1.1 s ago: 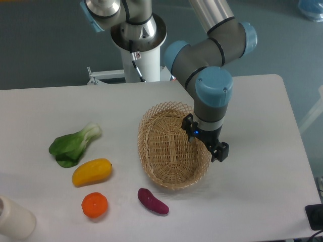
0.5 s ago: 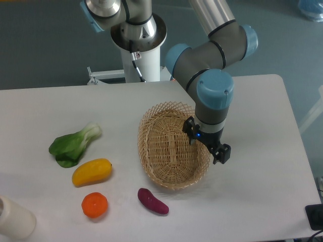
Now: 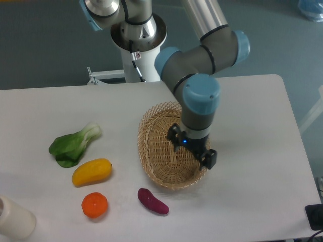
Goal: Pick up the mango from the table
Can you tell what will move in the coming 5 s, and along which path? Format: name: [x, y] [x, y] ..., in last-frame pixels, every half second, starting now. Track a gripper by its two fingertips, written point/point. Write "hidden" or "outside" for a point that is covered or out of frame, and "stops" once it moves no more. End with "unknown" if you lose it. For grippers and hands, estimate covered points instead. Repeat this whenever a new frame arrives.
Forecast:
yellow mango: [92, 172] [92, 172] [92, 172] [92, 172] [92, 172] [92, 172] [92, 172] [92, 172] [95, 171] [116, 173] [143, 175]
gripper: [203, 167]/[179, 149] [158, 177]/[136, 159] [124, 172]/[106, 152] [120, 175]/[103, 155] [112, 174]/[95, 154] [106, 180]/[89, 160] [100, 178]/[84, 158] [100, 177]/[90, 166] [98, 174]/[89, 165] [120, 175]/[110, 166] [152, 179]/[139, 170]

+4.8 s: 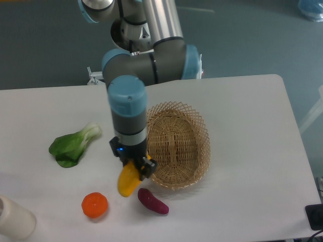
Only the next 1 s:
yellow mango: [133, 175] [163, 173] [188, 169]
gripper: [139, 176]/[127, 168] [167, 174]/[154, 165] [197, 172]/[184, 162]

